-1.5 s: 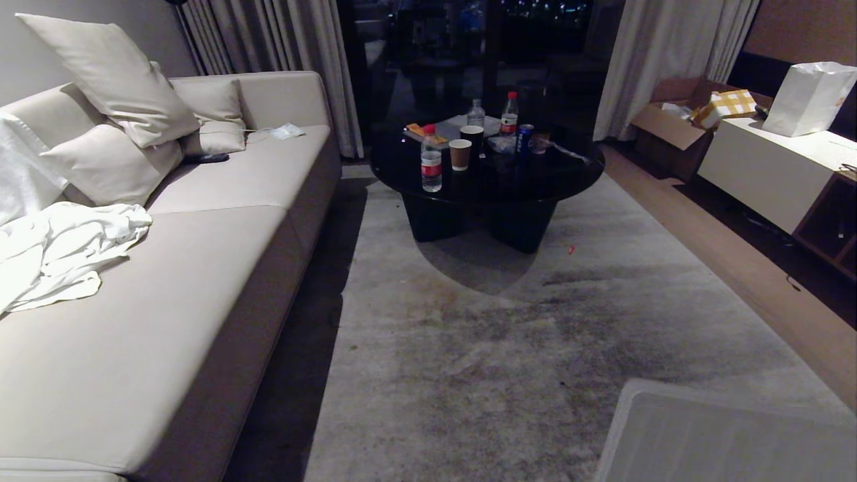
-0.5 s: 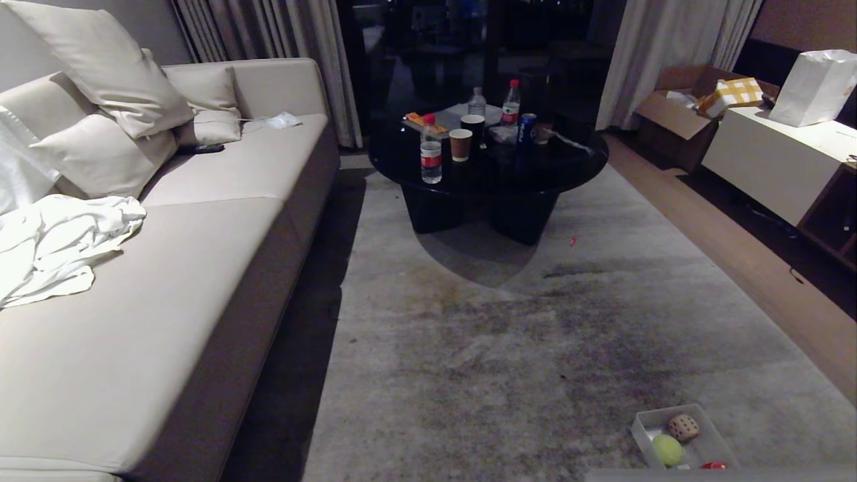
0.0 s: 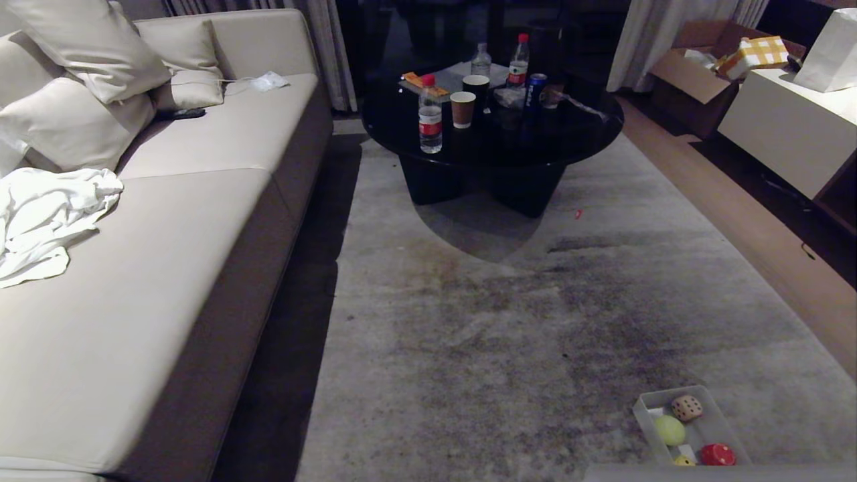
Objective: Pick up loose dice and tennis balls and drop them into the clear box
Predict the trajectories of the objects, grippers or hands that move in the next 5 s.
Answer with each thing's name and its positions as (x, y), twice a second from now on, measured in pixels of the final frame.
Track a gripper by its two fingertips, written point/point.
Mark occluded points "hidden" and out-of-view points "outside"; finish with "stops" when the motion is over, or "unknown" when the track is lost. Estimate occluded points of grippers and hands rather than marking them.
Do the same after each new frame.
translucent plastic box lid: (723, 477) (723, 476) (723, 475) (723, 474) (723, 473) (723, 469) (729, 434) (706, 324) (717, 301) (738, 333) (750, 368)
robot's right gripper: outside outside outside outside outside outside outside (830, 341)/(832, 342) (819, 335)/(821, 337) (818, 400)/(819, 402) (819, 445)/(820, 447)

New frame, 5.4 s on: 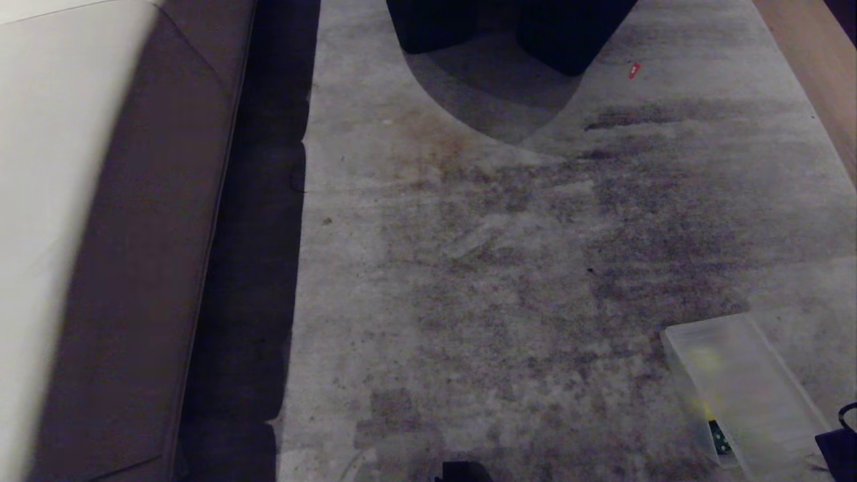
robot's right gripper: (812, 466)/(813, 468) (805, 473)/(805, 474) (787, 468)/(790, 475) (773, 445)/outside (760, 417)/(782, 462) (734, 421)/(734, 422) (718, 422)/(719, 423) (714, 413)/(714, 414) (711, 417)/(711, 418) (711, 418)/(712, 419) (718, 412)/(719, 413)

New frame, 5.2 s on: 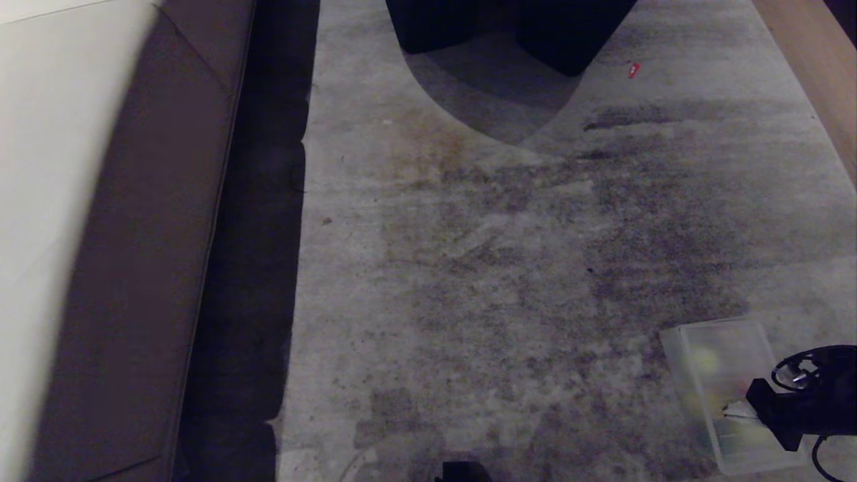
robot's right gripper: (725, 414)/(726, 415) (735, 413)/(736, 414) (739, 407)/(739, 408) (729, 399)/(730, 399) (728, 390)/(729, 391) (746, 395)/(747, 396) (774, 371)/(775, 371) (797, 376)/(798, 376) (800, 480)/(801, 480) outside outside

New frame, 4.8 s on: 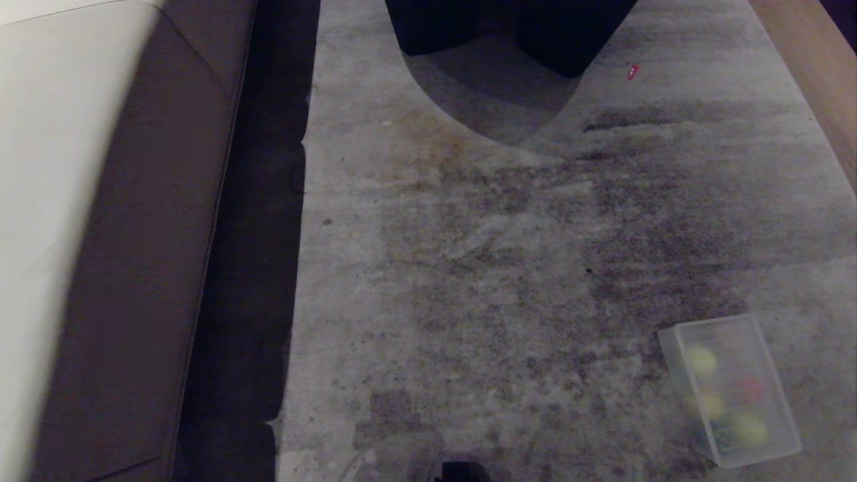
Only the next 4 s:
translucent plastic box lid: (737, 388) (737, 388) (731, 396) (725, 403) (719, 416) (712, 430) (705, 441) (698, 453) (694, 459)

